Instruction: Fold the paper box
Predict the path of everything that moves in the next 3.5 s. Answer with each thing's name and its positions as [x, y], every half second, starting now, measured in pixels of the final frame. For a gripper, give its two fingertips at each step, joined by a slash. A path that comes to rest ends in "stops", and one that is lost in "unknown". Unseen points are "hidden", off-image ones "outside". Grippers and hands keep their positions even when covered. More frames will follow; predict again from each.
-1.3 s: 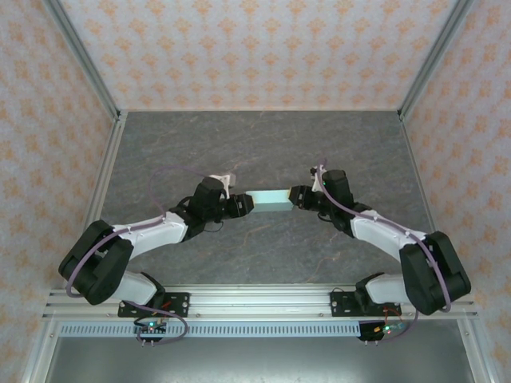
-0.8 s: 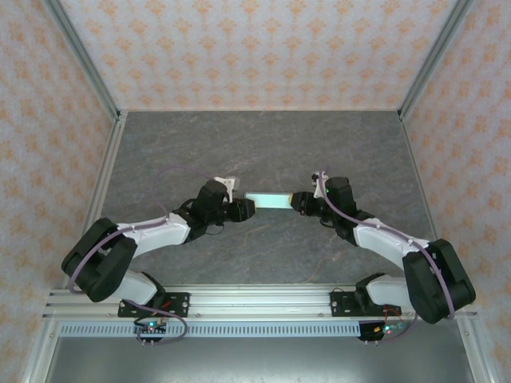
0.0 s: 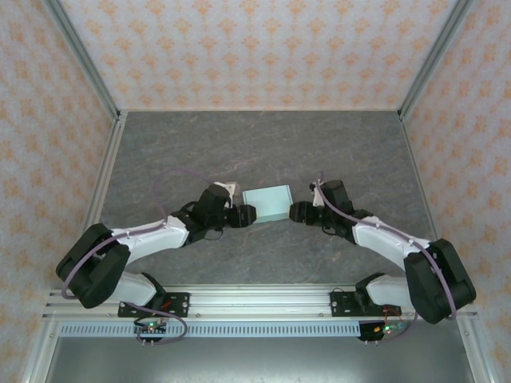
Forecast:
light blue paper box: [268, 203] [268, 191] [268, 179] stops
robot's left gripper: [241, 213]/[255, 213] [245, 202]/[255, 200] [245, 175]/[256, 172] [217, 158]/[238, 158] [147, 172]/[177, 167] [156, 182]/[183, 180] stops
robot's right gripper: [291, 211]/[303, 213] [284, 198]/[292, 200] [281, 174]/[290, 177] [305, 152]/[326, 157] [350, 183]/[379, 190] [343, 176]/[371, 180] stops

